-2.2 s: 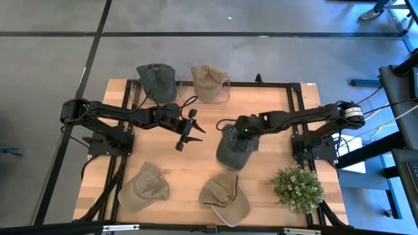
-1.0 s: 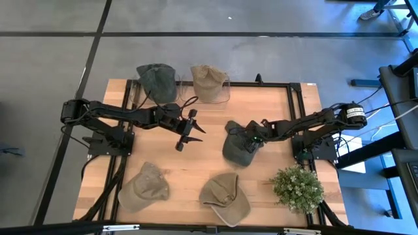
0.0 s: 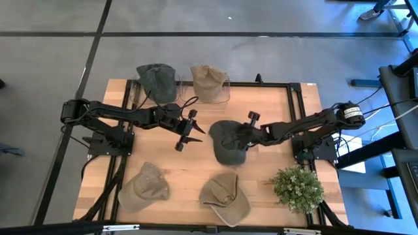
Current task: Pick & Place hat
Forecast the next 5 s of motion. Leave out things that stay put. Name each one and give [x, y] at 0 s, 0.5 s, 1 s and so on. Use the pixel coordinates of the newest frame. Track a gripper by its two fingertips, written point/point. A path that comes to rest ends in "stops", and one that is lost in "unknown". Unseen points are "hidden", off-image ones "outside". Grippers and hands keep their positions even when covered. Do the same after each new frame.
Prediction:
dark green cap: [228, 142] [221, 145] [217, 143] [215, 142] [214, 141] [214, 140] [208, 141] [181, 103] [165, 86] [160, 84] [160, 84]
robot's left gripper: [206, 134]/[203, 141] [209, 118]/[209, 126] [214, 121]/[214, 127] [216, 124]/[217, 130] [217, 125]/[217, 129] [217, 127]/[216, 128] [212, 126]/[212, 128] [189, 89]/[189, 90] [171, 73]/[171, 74] [165, 66]/[166, 67] [168, 70]/[168, 71]
robot's right gripper: [238, 127]/[238, 127] [230, 132]/[230, 132] [226, 131]/[226, 131] [225, 129]/[225, 129] [224, 129]/[224, 129] [223, 132]/[223, 130] [226, 130]/[227, 122] [230, 128]/[231, 119] [231, 124]/[233, 116] stops

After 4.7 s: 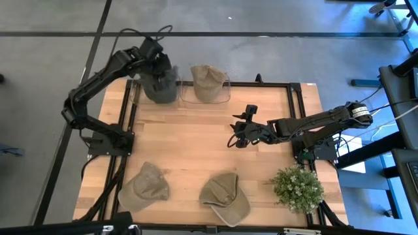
tan cap: [225, 198] [225, 198] [225, 198] [225, 198] [225, 198] [225, 198] [225, 198] [225, 198] [225, 198] [225, 198] [233, 186]
robot's left gripper: [165, 71]/[165, 72] [169, 71]/[169, 72] [168, 70]/[169, 72] [167, 69]/[169, 72] [161, 61]/[165, 69] [160, 57]/[164, 64] [182, 71]/[184, 79] [202, 115]/[198, 124] [210, 142]/[205, 148] [210, 144]/[206, 151] [207, 143]/[203, 151]
robot's right gripper: [231, 124]/[233, 116] [231, 124]/[233, 116] [231, 124]/[233, 116] [231, 124]/[233, 116] [231, 125]/[234, 116] [231, 125]/[234, 116] [232, 127]/[235, 119] [231, 150]/[231, 141] [237, 166]/[240, 159] [235, 177]/[238, 171] [233, 183]/[236, 178]

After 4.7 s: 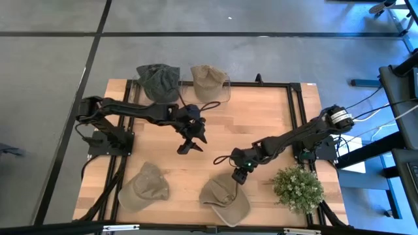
tan cap: [225, 198] [240, 175] [255, 151] [269, 128] [265, 143] [263, 131] [245, 128] [239, 134] [234, 138] stops
robot's left gripper: [207, 144]/[203, 151] [207, 142]/[203, 149] [206, 142]/[202, 150] [206, 142]/[202, 149] [206, 142]/[202, 149] [221, 140]/[217, 148] [234, 133]/[232, 140] [232, 121]/[233, 129] [233, 122]/[233, 130] stops
robot's right gripper: [235, 178]/[238, 172] [233, 182]/[234, 179] [248, 156]/[248, 156] [273, 120]/[273, 119] [265, 131]/[266, 130] [272, 118]/[272, 118] [250, 119]/[250, 118] [236, 144]/[236, 143] [228, 157]/[228, 156] [229, 160]/[229, 159] [230, 163]/[230, 161]

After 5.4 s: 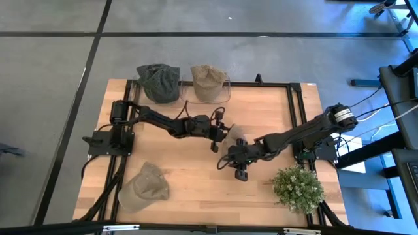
tan cap: [234, 143] [232, 147] [229, 151] [231, 154] [232, 163] [231, 168] [231, 169] [231, 169] [230, 168] [228, 164] [226, 141]
robot's left gripper: [235, 131]/[235, 134] [223, 128]/[222, 130] [216, 132]/[216, 135] [220, 134]/[219, 137] [222, 127]/[222, 129] [218, 122]/[218, 125] [198, 124]/[199, 127] [195, 127]/[196, 130] [194, 128]/[195, 131] [194, 128]/[195, 130] [187, 115]/[189, 118]
robot's right gripper: [229, 166]/[230, 162] [230, 169]/[230, 165] [229, 168]/[230, 159] [243, 142]/[246, 134] [245, 160]/[247, 152] [239, 163]/[240, 155] [226, 153]/[223, 143] [215, 157]/[211, 149] [216, 165]/[211, 158] [214, 159]/[213, 157] [217, 131]/[216, 129]

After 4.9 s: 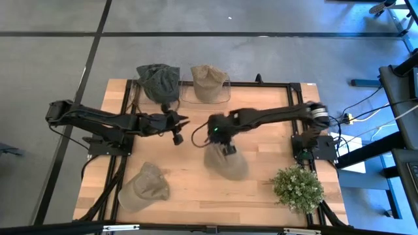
tan cap: [225, 158] [225, 90] [211, 84] stops
robot's left gripper: [190, 119]/[191, 122] [185, 114]/[186, 117] [183, 114]/[185, 117] [182, 115]/[183, 118] [182, 115]/[183, 118] [182, 115]/[183, 118] [180, 127]/[181, 130] [168, 155]/[167, 158] [158, 169]/[157, 172] stops
robot's right gripper: [217, 142]/[216, 140] [218, 86]/[219, 84] [216, 68]/[217, 66] [211, 73]/[212, 71] [213, 80]/[214, 76] [220, 70]/[224, 61] [227, 93]/[230, 83] [233, 106]/[237, 96] [230, 106]/[235, 96] stops

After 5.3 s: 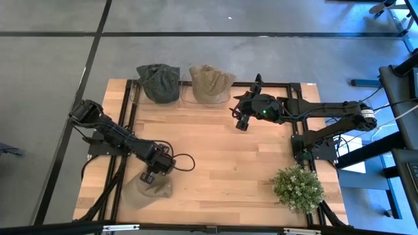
tan cap: [147, 186] [171, 167] [195, 147] [210, 136] [209, 136] [209, 135] [208, 135] [212, 135] [218, 107] [217, 97] [213, 92]
robot's left gripper: [159, 168]/[159, 168] [182, 149]/[182, 149] [206, 127]/[206, 127] [208, 123]/[208, 123] [207, 122]/[207, 122] [207, 122]/[207, 122] [207, 122]/[207, 122] [202, 118]/[202, 121] [185, 111]/[186, 115] [184, 112]/[185, 115] [182, 112]/[183, 116]
robot's right gripper: [230, 108]/[234, 98] [228, 128]/[229, 118] [226, 125]/[229, 115] [216, 129]/[217, 119] [212, 127]/[214, 117] [211, 127]/[212, 120] [214, 125]/[215, 124] [217, 124]/[217, 123] [220, 112]/[221, 110] [223, 75]/[223, 73] [216, 74]/[216, 72]

